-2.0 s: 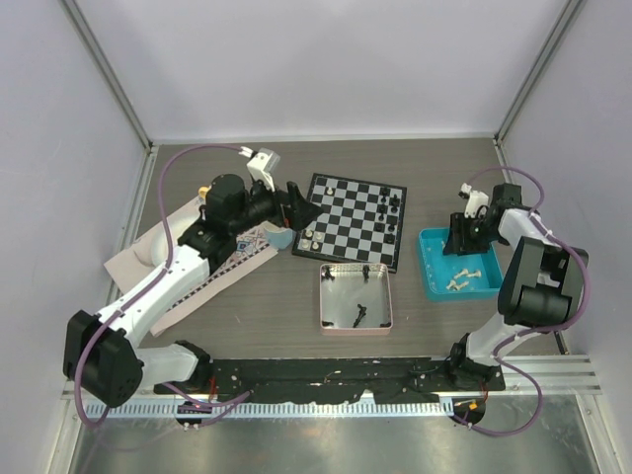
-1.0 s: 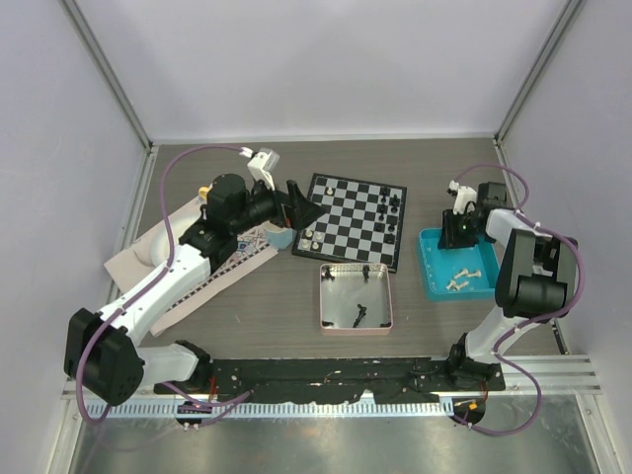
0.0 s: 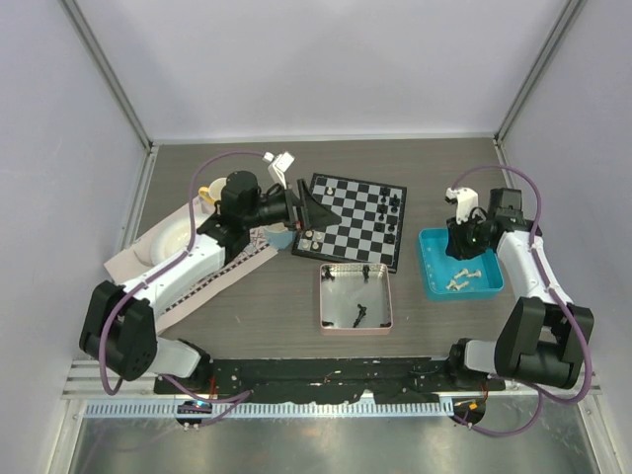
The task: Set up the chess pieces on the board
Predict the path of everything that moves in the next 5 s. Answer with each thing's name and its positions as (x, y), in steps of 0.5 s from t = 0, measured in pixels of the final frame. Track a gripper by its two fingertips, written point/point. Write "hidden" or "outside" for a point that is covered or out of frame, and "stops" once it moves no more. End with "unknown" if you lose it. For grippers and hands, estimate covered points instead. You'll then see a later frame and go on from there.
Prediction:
white chess pawn: hidden hidden (413, 255) (402, 253) (397, 252) (393, 253) (393, 253) (393, 253) hidden hidden hidden
robot's left gripper: (327, 218)/(341, 218) (344, 232)/(358, 230) (355, 236)/(369, 232) (367, 233)/(379, 228) (379, 243)/(391, 238) (389, 248)/(395, 246) (392, 252)/(395, 250) (394, 252)/(395, 252) (379, 242)/(379, 242) (331, 207)/(331, 207) (319, 219)/(319, 219)
robot's right gripper: (448, 252)/(452, 250) (433, 259)/(437, 257) (409, 262)/(412, 259) (402, 258)/(404, 255) (398, 255)/(399, 251) (394, 258)/(395, 254) (394, 258)/(395, 254) (393, 258)/(394, 255) (399, 261)/(405, 248) (421, 244)/(432, 234) (427, 243)/(438, 235)

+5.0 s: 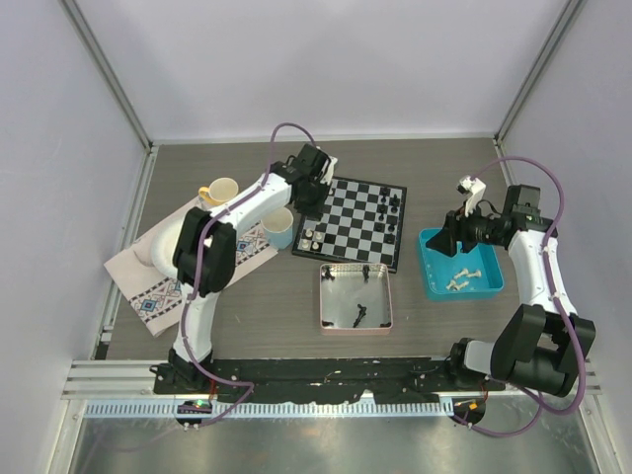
robot's left gripper: (320, 218)/(320, 219) (321, 218)/(321, 218) (321, 222)/(322, 222) (321, 223)/(323, 223) (317, 222)/(327, 225) (309, 200)/(335, 208) (277, 176)/(309, 182) (274, 195)/(304, 207) (279, 194)/(308, 207) (291, 197)/(317, 210) (329, 217)/(349, 231)
robot's right gripper: (427, 243)/(438, 235) (427, 243)/(438, 234) (427, 243)/(438, 234) (427, 244)/(438, 235) (427, 244)/(438, 236) (431, 246)/(443, 239) (454, 248)/(470, 248) (464, 262)/(473, 262) (460, 272)/(469, 272) (462, 269)/(463, 269) (460, 259)/(460, 259)

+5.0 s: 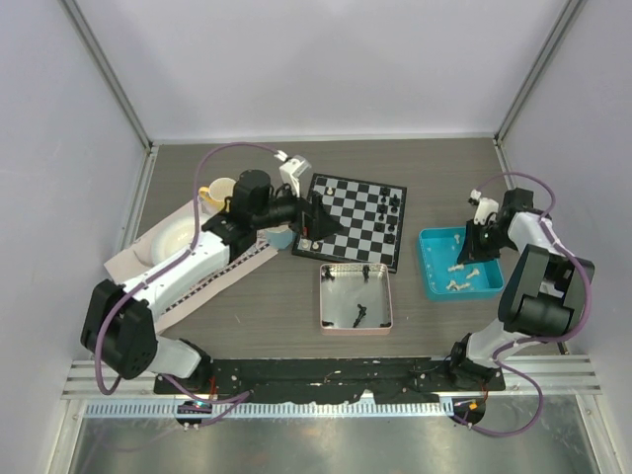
tall white chess piece: (456, 268) (450, 249) (448, 247) (445, 245) (442, 244) (442, 244) (442, 243) (424, 229) (399, 209) (331, 181) (317, 186)
robot's left gripper: (323, 214)/(343, 227) (387, 232)/(404, 246) (412, 241)/(430, 252) (424, 234)/(441, 242) (433, 241)/(443, 245) (439, 237)/(445, 240) (436, 241)/(443, 244) (439, 242)/(440, 242) (410, 224)/(411, 224) (327, 176)/(328, 176) (317, 182)/(317, 183)
robot's right gripper: (460, 262)/(460, 262) (455, 243)/(455, 243) (448, 241)/(448, 241) (446, 239)/(447, 239) (446, 238)/(447, 238) (446, 239)/(446, 239) (446, 238)/(446, 238) (445, 239)/(446, 239) (445, 234)/(457, 239) (441, 240)/(453, 240) (441, 241)/(452, 240)

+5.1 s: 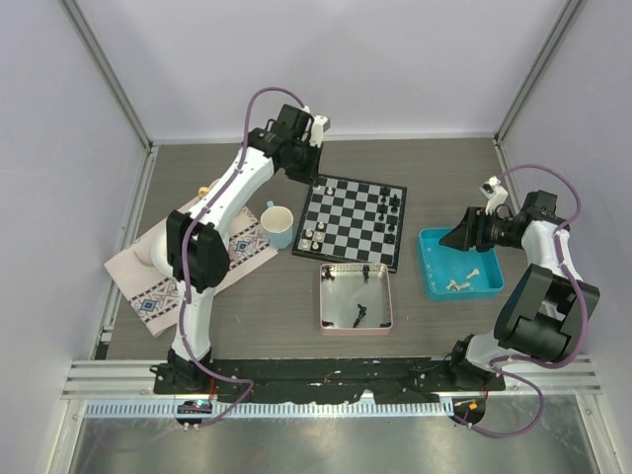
tall white chess piece: (316, 187) (312, 199) (308, 210) stops
robot's left gripper: (315, 183)/(316, 184) (313, 196)/(314, 196) (309, 207)/(310, 208) (309, 210)/(310, 210) (311, 210)/(312, 210) (310, 209)/(314, 210) (308, 209)/(317, 211) (305, 201)/(328, 205) (277, 155)/(309, 159) (258, 182)/(284, 182) (271, 186)/(292, 186)
robot's right gripper: (441, 241)/(452, 240) (441, 241)/(452, 240) (441, 241)/(453, 240) (441, 241)/(453, 240) (441, 242)/(453, 241) (441, 242)/(452, 241) (440, 243)/(452, 241) (440, 244)/(452, 242) (450, 236)/(465, 230) (461, 242)/(477, 239) (468, 262)/(480, 259)

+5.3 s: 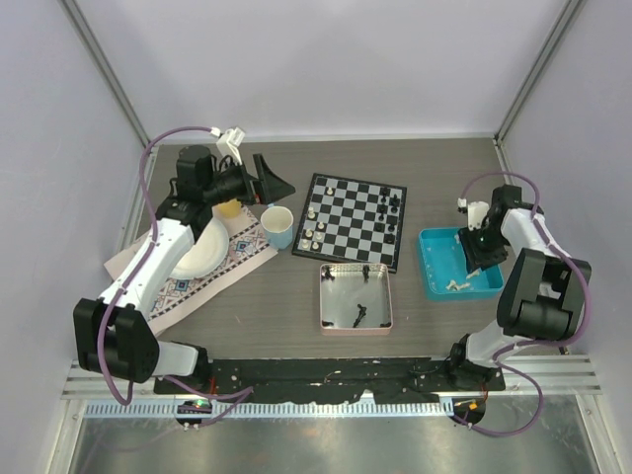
white chess bishop: (473, 274) (472, 274) (461, 270) (453, 260) (445, 250) (441, 247) (440, 246) (438, 246) (433, 244) (397, 208) (327, 202)
robot's left gripper: (272, 188)/(293, 188) (273, 189)/(294, 189) (301, 200)/(320, 204) (371, 226)/(387, 239) (411, 240)/(428, 249) (427, 240)/(441, 246) (435, 243)/(443, 246) (436, 246)/(438, 247) (430, 244)/(431, 244) (395, 207)/(397, 207) (320, 201)/(322, 201)
robot's right gripper: (469, 271)/(481, 268) (473, 272)/(477, 271) (465, 267)/(466, 267) (456, 260)/(457, 260) (451, 249)/(452, 249) (445, 245)/(445, 245) (443, 244)/(443, 245) (443, 245)/(443, 245) (439, 243)/(448, 247) (444, 242)/(454, 243) (446, 245)/(457, 246)

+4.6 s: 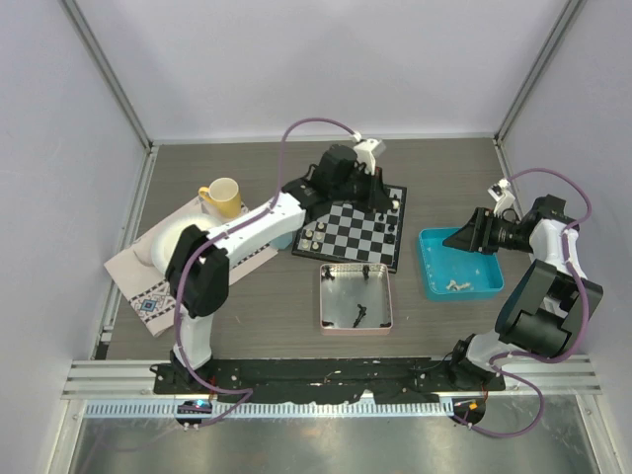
white chess bishop: (393, 203) (320, 201) hidden hidden (308, 222) stops
robot's left gripper: (389, 203)/(391, 204) (318, 202)/(320, 203) (309, 213)/(311, 213) (309, 217)/(311, 218) (308, 221)/(310, 222) (309, 220)/(312, 221) (309, 221)/(311, 222) (309, 222)/(312, 223) (308, 218)/(315, 221) (296, 204)/(320, 213) (269, 186)/(301, 194)
robot's right gripper: (444, 242)/(454, 243) (446, 245)/(457, 246) (446, 245)/(458, 246) (446, 245)/(458, 246) (447, 245)/(458, 246) (446, 245)/(458, 246) (446, 245)/(458, 246) (446, 245)/(458, 246) (446, 245)/(458, 246) (450, 249)/(463, 248) (455, 258)/(471, 246)

